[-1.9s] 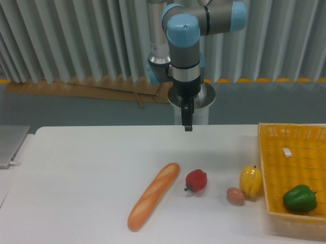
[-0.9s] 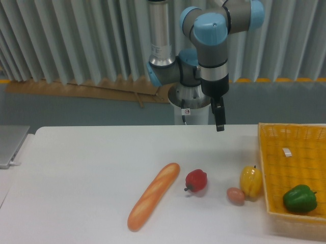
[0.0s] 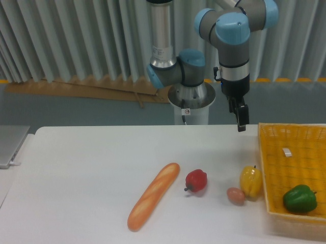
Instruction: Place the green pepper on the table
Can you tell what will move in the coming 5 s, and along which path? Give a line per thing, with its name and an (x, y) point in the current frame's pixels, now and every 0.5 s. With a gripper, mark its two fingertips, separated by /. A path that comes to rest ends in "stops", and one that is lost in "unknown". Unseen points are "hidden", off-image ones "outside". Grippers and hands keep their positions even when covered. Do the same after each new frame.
green bell pepper: (300, 199) (300, 199) (300, 199) (300, 199) (300, 199) (300, 199) (300, 199) (300, 199) (295, 197) (285, 191) (274, 185)
gripper: (242, 130)/(233, 113) (245, 137)/(236, 119) (269, 151)/(256, 134) (290, 172)/(275, 153) (307, 191)/(290, 172) (309, 201)/(291, 181) (310, 204)/(293, 183) (311, 205)/(293, 185) (307, 203)/(295, 190) (303, 199)/(292, 186) (284, 190)/(273, 178)

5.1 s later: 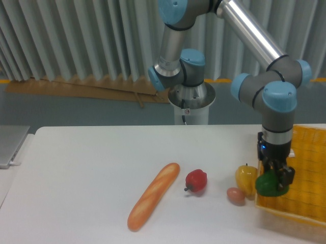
green bell pepper: (272, 184) (251, 180) (231, 178) (210, 190) (203, 200) (209, 203) (215, 205) stops
gripper: (279, 188)/(269, 176) (263, 175)/(253, 163) (241, 179)/(230, 170) (215, 194)/(204, 184) (208, 204)/(199, 194) (217, 205)/(206, 194) (222, 207)/(212, 197) (226, 208)/(209, 191) (226, 208)/(209, 191) (225, 196)/(208, 179) (192, 163)/(182, 143)

